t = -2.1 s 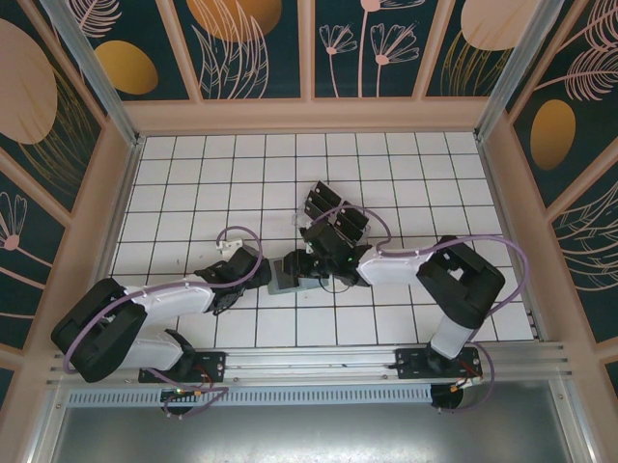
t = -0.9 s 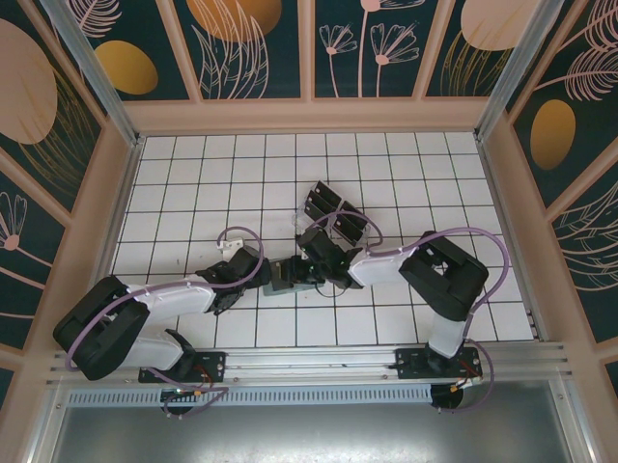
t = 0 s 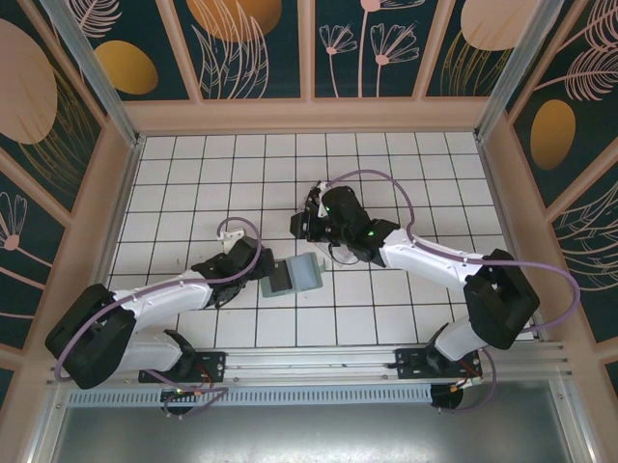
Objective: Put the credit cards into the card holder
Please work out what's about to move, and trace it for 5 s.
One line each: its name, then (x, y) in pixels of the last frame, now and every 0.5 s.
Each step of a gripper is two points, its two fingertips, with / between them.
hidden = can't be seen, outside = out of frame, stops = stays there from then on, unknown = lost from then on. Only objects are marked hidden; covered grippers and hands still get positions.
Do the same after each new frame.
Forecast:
robot's left gripper: (232, 262)/(264, 256) (230, 268)/(262, 262) (230, 272)/(262, 266) (228, 273)/(260, 266) (223, 273)/(256, 265) (218, 271)/(251, 262) (231, 258)/(263, 251) (240, 267)/(270, 261) (245, 269)/(273, 263) (249, 268)/(278, 263) (254, 263)/(281, 258)
robot's right gripper: (292, 224)/(303, 224) (286, 263)/(293, 263) (285, 275)/(293, 275) (283, 279)/(290, 279) (275, 281)/(282, 281) (276, 268)/(284, 269) (297, 253)/(308, 253) (312, 264)/(324, 264) (320, 265)/(327, 265) (322, 265)/(322, 265) (318, 267)/(318, 267)

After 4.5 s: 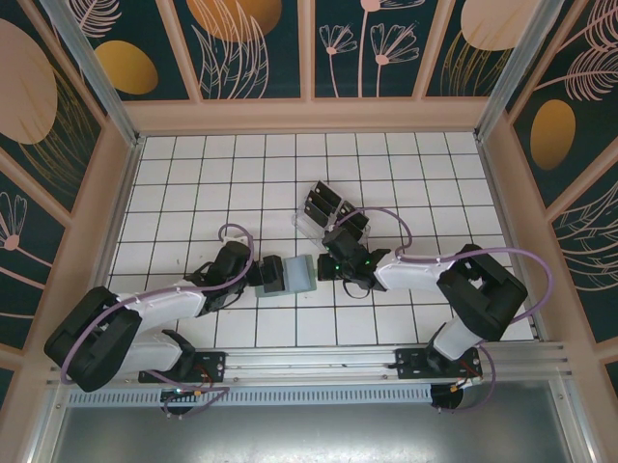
robot's left gripper: (249, 268)/(278, 263) (254, 263)/(281, 258) (270, 252)/(292, 245) (290, 261)/(312, 254) (288, 260)/(310, 253) (284, 259)/(307, 251) (286, 252)/(310, 243) (262, 247)/(290, 239) (253, 268)/(283, 268) (253, 278)/(283, 279) (252, 275)/(283, 279)
robot's right gripper: (322, 265)/(322, 265) (318, 268)/(318, 268) (317, 267)/(317, 267) (315, 264)/(321, 264) (315, 262)/(318, 263) (307, 274)/(307, 274) stops

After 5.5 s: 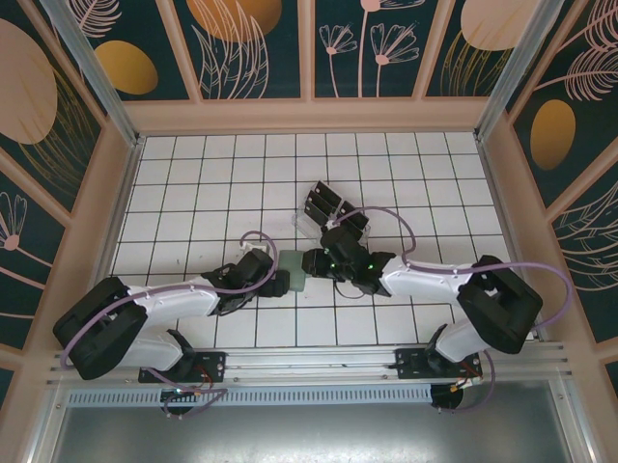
robot's right gripper: (305, 260)/(313, 261) (309, 260)/(318, 261) (311, 261)/(318, 262) (311, 262)/(316, 262) (312, 265)/(317, 265) (314, 266)/(317, 266) (314, 266)/(316, 266) (309, 264)/(310, 264) (300, 261)/(300, 261) (296, 262)/(296, 262) (293, 262)/(293, 262)

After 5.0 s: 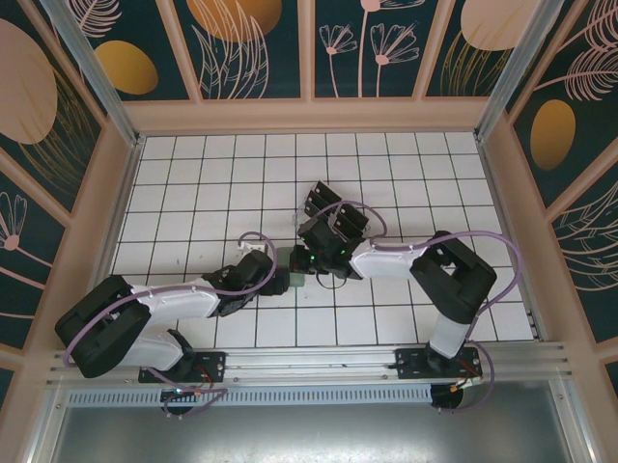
robot's left gripper: (251, 273)/(282, 274) (251, 273)/(282, 274) (251, 273)/(282, 274) (251, 273)/(282, 274) (246, 264)/(278, 262) (236, 251)/(268, 242) (238, 260)/(270, 252) stops

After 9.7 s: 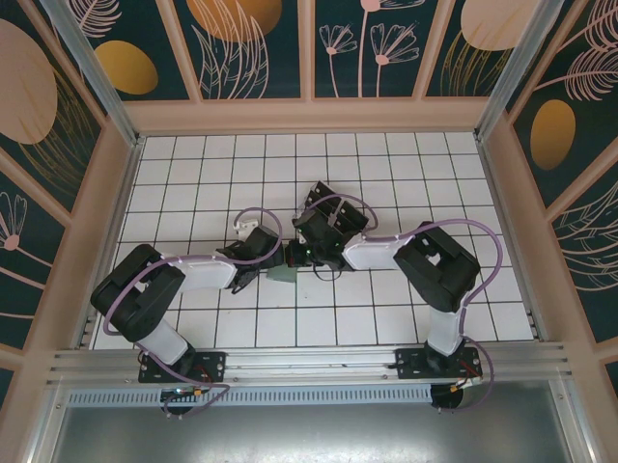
robot's left gripper: (242, 254)/(274, 249) (241, 254)/(272, 247) (231, 258)/(260, 245) (227, 260)/(257, 246) (226, 262)/(256, 249) (231, 256)/(261, 244) (232, 254)/(262, 243) (223, 235)/(256, 225) (169, 183)/(204, 168) (160, 221)/(194, 211) (161, 212)/(196, 204)
robot's right gripper: (288, 257)/(288, 257) (289, 256)/(289, 256) (279, 260)/(279, 260) (276, 262)/(276, 262) (277, 262)/(277, 262) (278, 259)/(278, 259) (282, 231)/(289, 230) (369, 187)/(391, 194) (435, 190)/(463, 208) (429, 207)/(460, 218) (421, 213)/(453, 220)

